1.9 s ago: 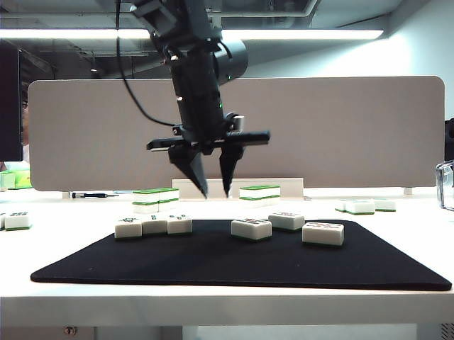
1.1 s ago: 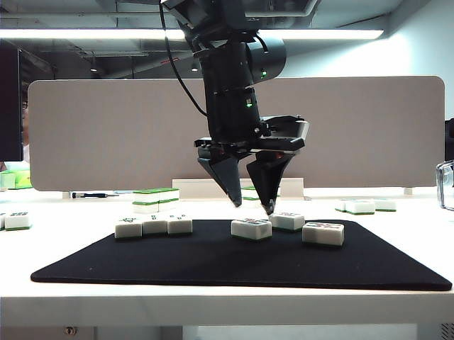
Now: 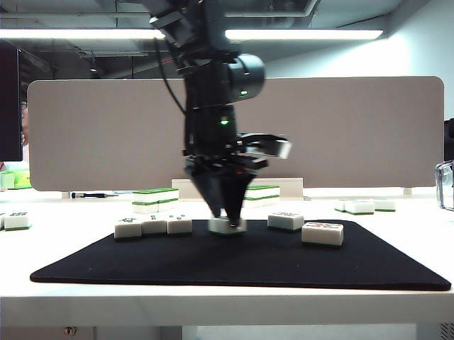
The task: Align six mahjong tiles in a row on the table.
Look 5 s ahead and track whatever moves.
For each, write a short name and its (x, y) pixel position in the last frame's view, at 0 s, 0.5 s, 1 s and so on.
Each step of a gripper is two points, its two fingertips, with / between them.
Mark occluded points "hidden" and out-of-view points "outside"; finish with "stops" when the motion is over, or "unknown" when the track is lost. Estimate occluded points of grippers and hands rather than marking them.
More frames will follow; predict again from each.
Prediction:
white mahjong tile: (227, 226) (210, 224) (202, 224) (203, 224) (204, 224) (204, 224) (204, 224) (204, 224) (203, 224) (199, 224) (197, 224)
white mahjong tile: (286, 222) (286, 222) (286, 222) (286, 222) (286, 222) (286, 222) (280, 222) (259, 221) (233, 221) (220, 222) (217, 221)
robot's left gripper: (223, 220)/(236, 227) (199, 218)/(208, 225) (195, 215)/(206, 230) (268, 179)/(298, 184) (275, 207)/(309, 210) (275, 213)/(307, 217) (279, 220)/(300, 223) (262, 220)/(279, 226) (223, 221)/(233, 229) (212, 220)/(219, 229) (210, 209)/(223, 221)

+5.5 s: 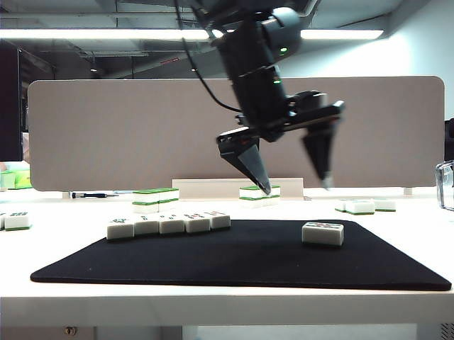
white mahjong tile: (323, 234) (323, 234) (323, 234) (280, 224) (237, 215) (232, 214) (234, 216) stops
robot's left gripper: (272, 193)/(323, 188) (294, 228)/(358, 227) (313, 234)/(347, 235) (271, 219)/(292, 229) (234, 209)/(251, 218) (230, 211)/(247, 220) (230, 213)/(248, 221) (226, 211)/(250, 223) (230, 201)/(256, 211) (233, 196)/(259, 206) (225, 203)/(251, 216)

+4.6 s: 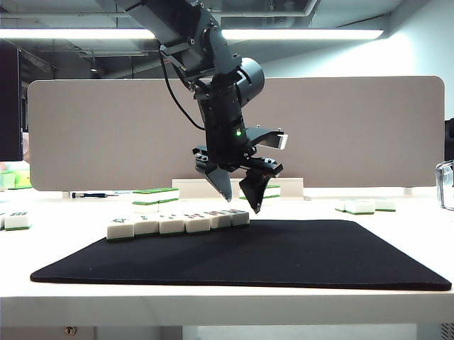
white mahjong tile with green character: (121, 229) (119, 229) (112, 230) (108, 230) stops
white mahjong tile: (146, 225) (145, 225) (138, 226) stops
white mahjong tile: (172, 225) (170, 225) (164, 225) stops
white mahjong tile: (196, 224) (195, 224) (188, 224) stops
white mahjong tile: (216, 221) (214, 221) (208, 221) stops
white mahjong tile: (236, 218) (233, 219) (228, 219) stops
robot's left gripper: (232, 201)/(258, 212) (224, 205)/(249, 218) (229, 187)/(255, 200) (159, 160)/(181, 169) (110, 187)/(132, 192) (113, 193)/(132, 200) (111, 212)/(130, 219) (114, 214)/(134, 220) (106, 211)/(124, 219) (91, 165)/(106, 173) (62, 132)/(80, 138)

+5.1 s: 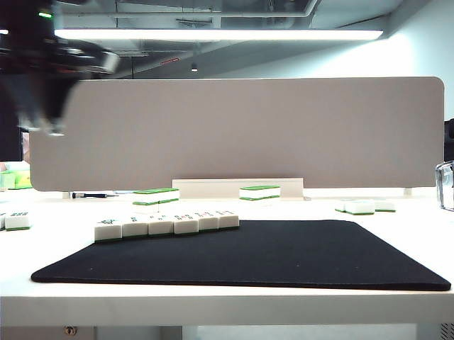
robot's left gripper: (32, 129)/(51, 134) outside outside outside outside outside outside outside stops

